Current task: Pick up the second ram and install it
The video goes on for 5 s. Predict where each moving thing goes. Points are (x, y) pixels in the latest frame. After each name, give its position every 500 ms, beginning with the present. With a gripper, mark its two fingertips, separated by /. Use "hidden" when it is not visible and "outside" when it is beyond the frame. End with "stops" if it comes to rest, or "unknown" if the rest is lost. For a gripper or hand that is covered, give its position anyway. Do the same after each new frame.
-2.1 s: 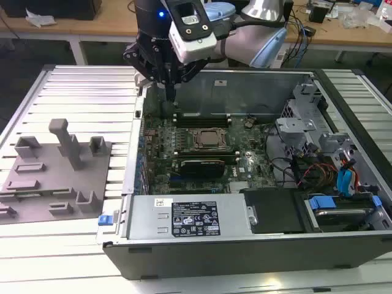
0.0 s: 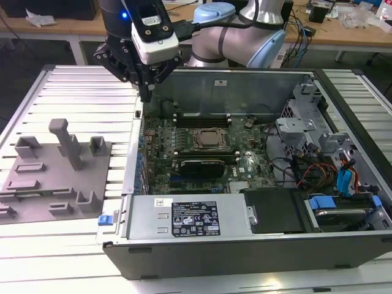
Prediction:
black two-finger gripper: (143, 102)/(148, 102) (137, 102)/(142, 102) (131, 102)/(136, 102) (126, 102)/(130, 102) (120, 102)/(124, 102) (114, 103)/(118, 103) (108, 103)/(113, 103) (103, 103)/(107, 103) (93, 103)/(97, 103) (83, 104)/(87, 104) (75, 104)/(79, 104)

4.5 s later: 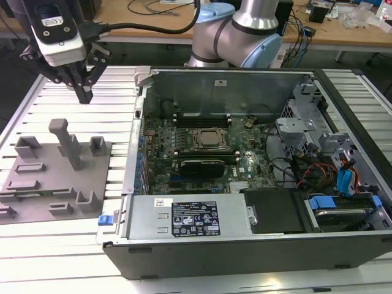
black two-finger gripper: (83, 104)/(87, 104) (75, 104)/(79, 104) (68, 104)/(72, 104) (62, 104)/(67, 104) (56, 104)/(61, 104) (48, 104)/(52, 104) (39, 105)/(43, 105) (32, 105)/(36, 105) (27, 105)/(31, 105) (21, 105)/(25, 105) (14, 105)/(18, 105)

